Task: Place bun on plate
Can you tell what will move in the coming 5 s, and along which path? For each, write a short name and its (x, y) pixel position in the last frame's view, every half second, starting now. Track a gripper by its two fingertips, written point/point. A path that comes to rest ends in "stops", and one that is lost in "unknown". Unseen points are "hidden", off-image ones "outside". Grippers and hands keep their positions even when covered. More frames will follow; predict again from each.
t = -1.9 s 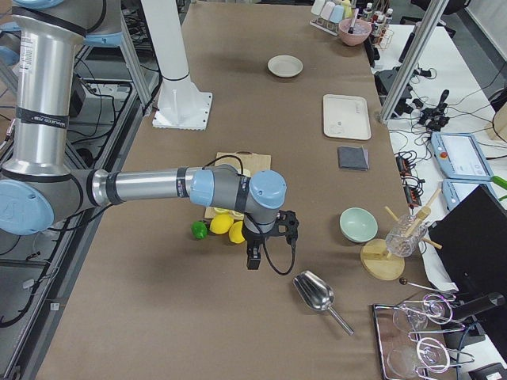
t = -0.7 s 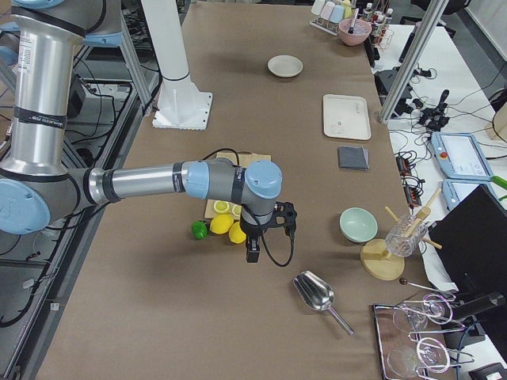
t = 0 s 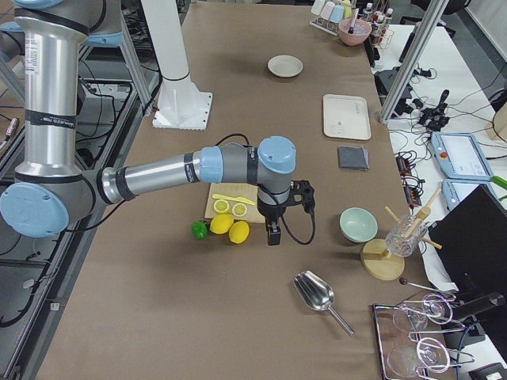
round cream plate: (285, 66) (285, 66) (285, 66) (285, 66) (285, 66) (285, 66) (286, 67) (289, 72) (285, 84) (281, 98) (278, 105)
robot's left gripper: outside outside outside/(296, 1) (295, 20)/(292, 26) (287, 44)/(285, 48) (282, 57)/(280, 60) (281, 60)/(280, 62) (286, 64)/(286, 64) (290, 72)/(290, 72) (280, 88)/(280, 88) (275, 92)/(275, 93)
robot's right gripper: (266, 217)/(271, 243) (278, 207)/(285, 233) (279, 200)/(285, 225) (282, 179)/(284, 201) (278, 167)/(278, 187) (276, 165)/(275, 184) stops

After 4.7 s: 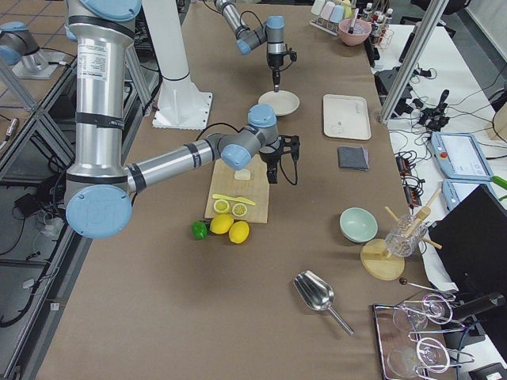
small pale bun: (242, 174) (242, 174) (242, 174) (242, 174) (243, 173) (246, 168) (256, 145) (263, 126) (269, 112) (274, 101) (275, 103)
robot's left gripper: (276, 91)/(276, 92) (276, 89)/(277, 91) (293, 65)/(294, 68) (305, 42)/(306, 47) (306, 39)/(307, 44) (307, 37)/(308, 42) (315, 9)/(314, 15) outside outside stops
robot's right gripper: (276, 163)/(275, 183) (274, 162)/(273, 181) (265, 158)/(262, 176) (249, 166)/(248, 183) (244, 172)/(243, 184) (246, 169)/(246, 171) (257, 146)/(257, 148) (266, 120)/(266, 121) (274, 102)/(273, 104) (276, 95)/(273, 105) (282, 92)/(279, 104)

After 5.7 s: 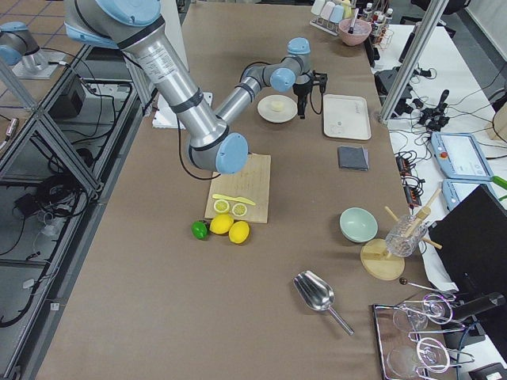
robot's left gripper: outside outside outside/(295, 1) outside/(291, 2) stops
robot's right gripper: (304, 105)/(302, 118) (310, 122)/(309, 138) (305, 153)/(305, 173) (278, 207)/(281, 231) (264, 234)/(262, 260) (266, 242)/(262, 269) stops

